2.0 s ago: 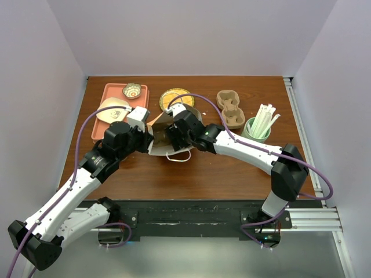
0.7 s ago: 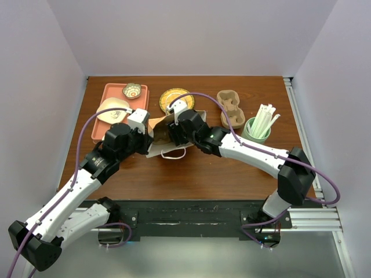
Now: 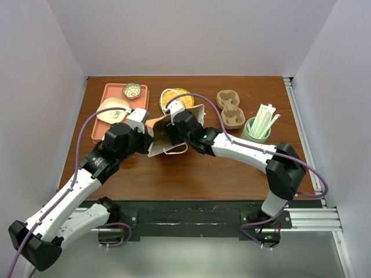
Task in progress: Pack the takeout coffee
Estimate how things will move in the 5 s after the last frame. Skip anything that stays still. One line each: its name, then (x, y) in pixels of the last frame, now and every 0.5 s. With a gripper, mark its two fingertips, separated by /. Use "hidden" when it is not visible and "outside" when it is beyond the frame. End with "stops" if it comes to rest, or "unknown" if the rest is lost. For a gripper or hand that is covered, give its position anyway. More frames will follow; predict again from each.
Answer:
brown paper bag: (174, 130) (174, 129) (173, 129) (172, 129) (172, 122) (172, 119) (172, 118) (172, 118) (172, 118) (173, 120) (174, 122)
coffee cup with black lid: (171, 133) (171, 132) (170, 130) (169, 124) (172, 116) (184, 138) (188, 167) (192, 181) (198, 185) (203, 184) (209, 182)
cardboard cup carrier: (169, 133) (169, 133) (169, 133) (170, 132) (170, 128) (170, 124) (170, 124) (170, 123) (170, 124) (170, 126) (170, 129)
robot's left gripper: (153, 138)/(153, 138) (153, 138)/(153, 138) (153, 139)/(153, 139) (152, 134)/(152, 134) (152, 130)/(152, 130) (145, 123)/(145, 123) (143, 120)/(143, 120) (145, 121)/(145, 121) stops
robot's right gripper: (170, 135)/(181, 127) (175, 130)/(176, 129) (175, 130)/(176, 129) (175, 124)/(176, 124) (178, 112)/(179, 111) (197, 130)/(198, 130) (195, 170)/(196, 170) (199, 182)/(200, 182) (204, 179)/(208, 179) (212, 167)/(222, 166) (205, 169)/(221, 165)

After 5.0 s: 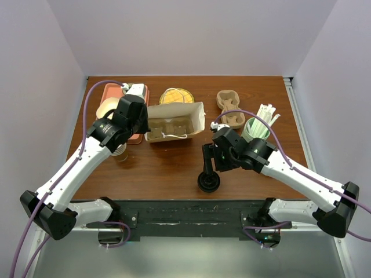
brown paper bag: (174, 122) (174, 122) (174, 122) (174, 122) (174, 122) (174, 122) (174, 121) (175, 120) (179, 129) (184, 143) (182, 148)
coffee cup with black lid: (209, 182) (209, 182) (211, 182) (211, 181) (210, 181) (210, 181) (210, 174) (202, 137) (185, 126) (175, 140) hidden
cardboard cup carrier: (170, 129) (170, 129) (170, 130) (170, 130) (170, 130) (170, 130) (170, 129) (172, 128) (178, 136) (183, 144) hidden
robot's left gripper: (146, 123)/(146, 123) (146, 123)/(146, 123) (146, 123)/(146, 123) (146, 123)/(146, 123) (146, 123)/(146, 123) (146, 123)/(146, 123) (146, 124)/(146, 124) (151, 127)/(151, 127) (157, 132)/(157, 132) (160, 135)/(160, 135) (157, 141)/(157, 141)
robot's right gripper: (204, 170)/(221, 166) (198, 182)/(215, 175) (198, 179)/(215, 173) (201, 179)/(219, 172) (201, 180)/(217, 174) (201, 180)/(218, 174) (205, 179)/(220, 172) (200, 136)/(219, 129) (185, 126)/(198, 110) (185, 145)/(191, 126) (185, 159)/(185, 141)

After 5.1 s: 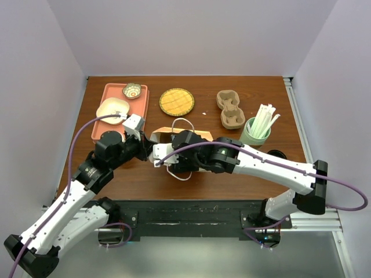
brown paper bag: (181, 149) (182, 150) (183, 150) (185, 149) (182, 147) (179, 144) (180, 143) (180, 142) (180, 141) (179, 139) (178, 138)
robot's left gripper: (157, 143)/(157, 143) (157, 146)/(157, 146) (159, 148)/(159, 148) (160, 150)/(160, 150) (155, 146)/(155, 146) (154, 144)/(154, 144) (156, 146)/(156, 146) stops
robot's right gripper: (186, 159)/(186, 141) (190, 164)/(189, 147) (198, 155)/(199, 139) (196, 152)/(197, 136) (193, 149)/(192, 134) (190, 148)/(187, 133) (188, 146)/(186, 132) (191, 145)/(189, 131) (188, 143)/(187, 129) (186, 142)/(186, 127) (185, 140)/(185, 126)

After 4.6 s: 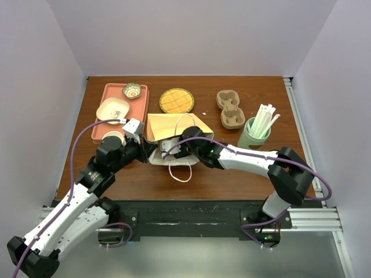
brown paper bag: (179, 139) (178, 138) (177, 137) (178, 136) (179, 137) (181, 138) (182, 135) (183, 133) (184, 133) (184, 131) (185, 129)
robot's left gripper: (157, 144)/(157, 144) (157, 144)/(157, 144) (157, 140)/(157, 140) (158, 138)/(158, 138) (158, 137)/(158, 137) (158, 137)/(158, 137) (159, 135)/(159, 135) (162, 132)/(162, 132) (161, 130)/(161, 130) (162, 127)/(162, 127) (158, 122)/(161, 122)
robot's right gripper: (186, 141)/(185, 127) (185, 140)/(184, 126) (185, 140)/(185, 124) (187, 140)/(187, 123) (189, 142)/(187, 123) (189, 145)/(186, 125) (189, 144)/(187, 124) (186, 140)/(186, 120) (186, 132)/(192, 113) (185, 118)/(191, 107) (180, 104)/(189, 95)

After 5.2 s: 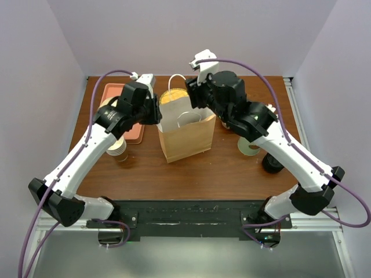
white wrapped straw: hidden (265, 124) (257, 125) (256, 120) (255, 103) (255, 82) (212, 87) (184, 105) (189, 122) stops
robot's left gripper: (154, 116)/(161, 116) (137, 102)/(160, 104) (129, 101)/(154, 104) (129, 101)/(154, 105) (128, 101)/(153, 104) (127, 100)/(152, 103) (127, 99)/(151, 102) (127, 100)/(151, 102) (126, 100)/(150, 103) (131, 96)/(154, 102) (133, 95)/(156, 101)
robot's right gripper: (188, 89)/(200, 83) (239, 99)/(252, 97) (240, 127)/(250, 126) (251, 115)/(252, 115) (258, 85)/(258, 85) (262, 75)/(263, 75) (225, 67)/(225, 67) (193, 93)/(194, 93) (176, 91)/(194, 84) (208, 90)/(230, 88) (205, 100)/(227, 101)

